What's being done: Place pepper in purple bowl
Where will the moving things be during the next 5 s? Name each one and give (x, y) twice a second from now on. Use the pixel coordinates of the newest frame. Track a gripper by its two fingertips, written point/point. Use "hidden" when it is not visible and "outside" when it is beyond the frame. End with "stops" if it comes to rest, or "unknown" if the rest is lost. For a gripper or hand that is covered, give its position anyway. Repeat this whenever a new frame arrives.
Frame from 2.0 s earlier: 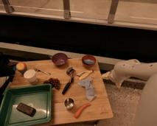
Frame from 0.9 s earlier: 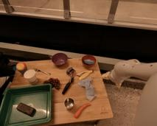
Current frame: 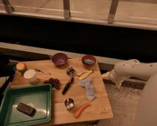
long orange-red pepper: (81, 110) (81, 110) (81, 110) (81, 110) (81, 110) (81, 110) (81, 110) (82, 111) (88, 114) (90, 114) (91, 107)
robot's right gripper: (105, 77)/(120, 86) (102, 78)/(118, 86) (90, 86)/(107, 90) (86, 98)/(103, 99) (86, 99)/(103, 100) (82, 102)/(99, 103) (81, 105)/(97, 105) (83, 108)/(92, 108) (87, 107)/(88, 107) (88, 106)/(89, 106) (90, 100)/(91, 100)

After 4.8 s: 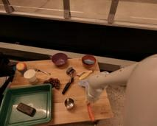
long orange-red pepper: (91, 112) (92, 101) (90, 81) (87, 71) (85, 67) (79, 65) (68, 60) (63, 57) (62, 57) (60, 56) (59, 54)
robot's right gripper: (89, 103)/(91, 103) (92, 92)/(93, 93) (92, 73)/(93, 73) (87, 59)/(88, 59) (87, 58)/(88, 59) (83, 58)/(84, 59) (70, 53)/(71, 53) (66, 49)/(67, 50) (66, 49)/(66, 50) (63, 48)/(63, 48) (62, 47)/(63, 47)

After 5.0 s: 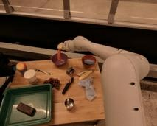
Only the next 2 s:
robot's right gripper: (62, 47)/(63, 47) (62, 45)/(63, 46) (62, 45)/(63, 46) (62, 46)/(63, 46) (59, 45)/(66, 48)

